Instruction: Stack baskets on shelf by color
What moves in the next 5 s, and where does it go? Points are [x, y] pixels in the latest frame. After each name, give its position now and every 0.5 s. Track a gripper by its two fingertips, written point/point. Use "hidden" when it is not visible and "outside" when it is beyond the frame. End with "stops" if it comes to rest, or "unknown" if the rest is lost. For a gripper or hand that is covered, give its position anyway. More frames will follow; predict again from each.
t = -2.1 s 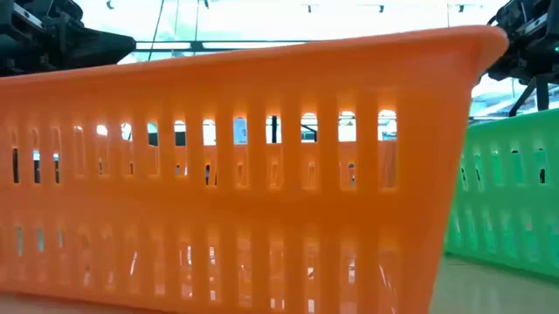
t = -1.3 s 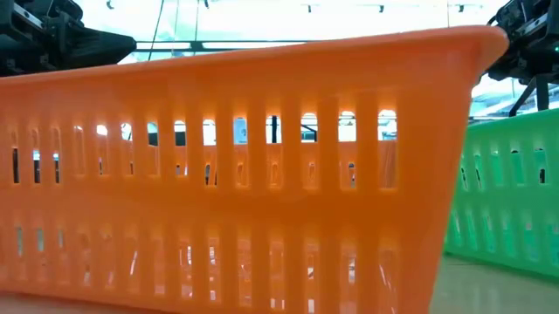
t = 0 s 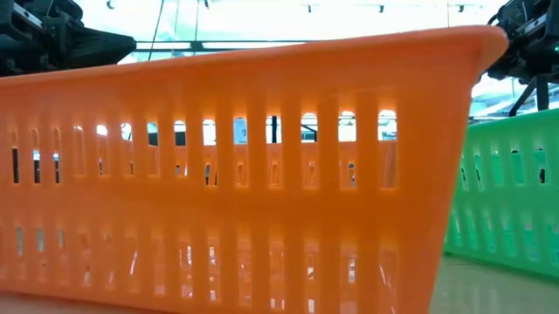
orange plastic basket: [271, 194] [271, 194] [271, 194] [271, 194] [271, 194] [271, 194] [271, 194] [271, 194] [271, 194] [283, 176] [304, 147]
robot's left gripper: [136, 47]/[133, 44] [134, 22]/[130, 17] [149, 31]/[142, 19] [191, 25]/[187, 8] [227, 35]/[228, 22] [225, 61]/[226, 51] [231, 95]/[220, 87] [241, 135]/[219, 134] [256, 167]/[230, 176] [236, 196]/[235, 197] [300, 121]/[300, 121]
robot's right gripper: [434, 46]/[433, 47] [436, 35]/[435, 36] [434, 7]/[431, 13] outside [346, 1]/[345, 12] [315, 25]/[317, 38] outside/[339, 8] outside/[352, 10] [371, 2]/[380, 10] outside/[384, 3] outside/[391, 3]

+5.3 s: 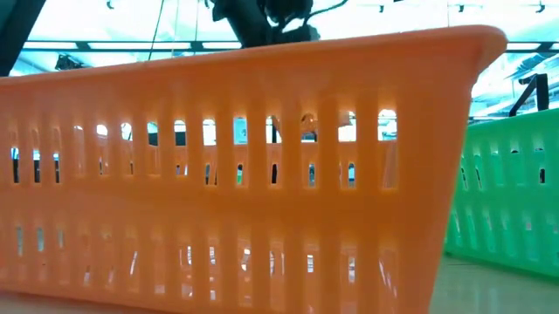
orange plastic basket: [316, 129] [329, 132] [334, 146] [331, 161] stops
green plastic basket: [517, 192] [517, 192] [517, 192] [517, 192] [517, 192] [517, 192] [517, 192] [517, 192] [517, 192] [513, 192] [480, 192]
robot's left gripper: [302, 120]/[302, 120] [315, 124]/[315, 124] [314, 157]/[314, 157] [317, 158]/[315, 160] [317, 152]/[312, 157] [304, 82]/[302, 81] [273, 48]/[271, 41] [239, 14]/[238, 4] [230, 19]/[229, 10] [221, 8]/outside outside
robot's right gripper: outside/[391, 0] outside outside outside outside outside outside [407, 18]/[384, 40] [500, 92]/[454, 117] [466, 160]/[424, 163] [402, 200]/[384, 186]

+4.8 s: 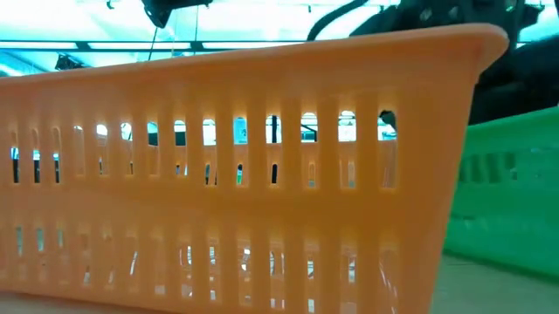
green plastic basket: [507, 192] [441, 192] [441, 192] [441, 192] [440, 192] [436, 191] [417, 165] [401, 124] [398, 129] hidden hidden
robot's left gripper: outside outside outside outside outside [178, 11]/outside [183, 16]/[181, 4] [175, 7]/outside outside stops
robot's right gripper: [451, 217]/[415, 205] [370, 168]/[362, 157] [444, 52]/[417, 71] [457, 152]/[426, 149] [461, 182]/[432, 175] [444, 189]/[433, 186] [405, 143]/[404, 143] [378, 89]/[378, 89] [378, 127]/[378, 127] [381, 158]/[381, 158] [379, 166]/[379, 166]

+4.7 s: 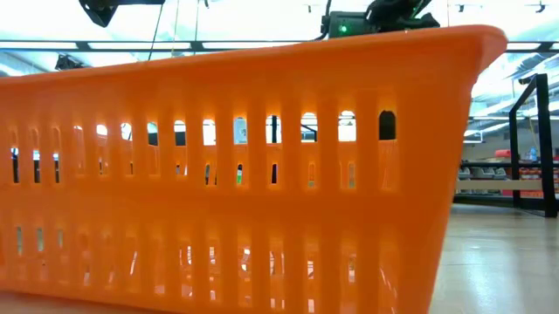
robot's right gripper: [380, 166]/[380, 166] [377, 156]/[378, 156] [371, 144]/[372, 144] [380, 154]/[381, 153] [368, 151]/[369, 151] [370, 150]/[370, 149] [370, 79]/[370, 82] [482, 20]/[474, 31] outside outside outside

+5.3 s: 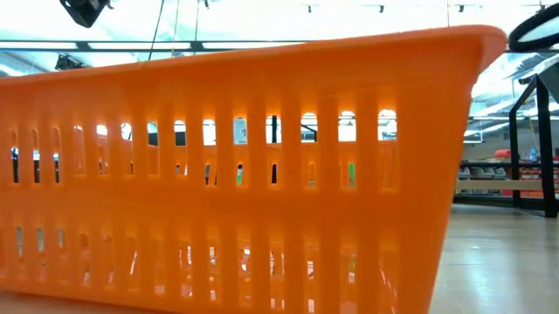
black plastic basket: hidden [543, 195] [526, 194] [526, 194] [526, 194] [522, 194] [501, 178] [473, 116] [479, 92] [461, 95] [471, 118]
robot's right gripper: outside [473, 156]/[466, 159] [470, 95]/[456, 107] outside outside outside outside [457, 95]/[457, 95] [481, 96]/[480, 96] [462, 104]/[462, 104] [469, 121]/[469, 121]

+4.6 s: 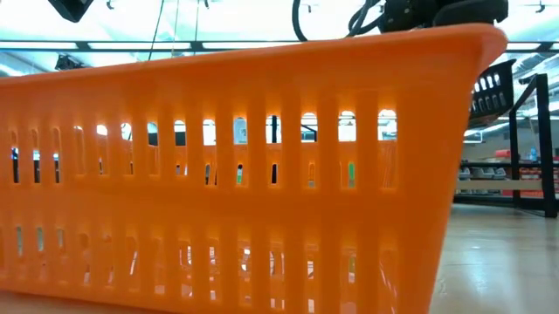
black plastic basket: [459, 98] [473, 123] [472, 151] [470, 154] [468, 157] stops
robot's right gripper: [459, 105]/[459, 105] [467, 123]/[467, 123] [470, 155]/[470, 155] [462, 156]/[462, 155] [470, 155]/[469, 154] [400, 88]/[400, 94] [382, 158]/[382, 157] [370, 152]/[372, 151] [367, 154]/[370, 152] [355, 118]/[356, 120] [390, 82]/[385, 88]

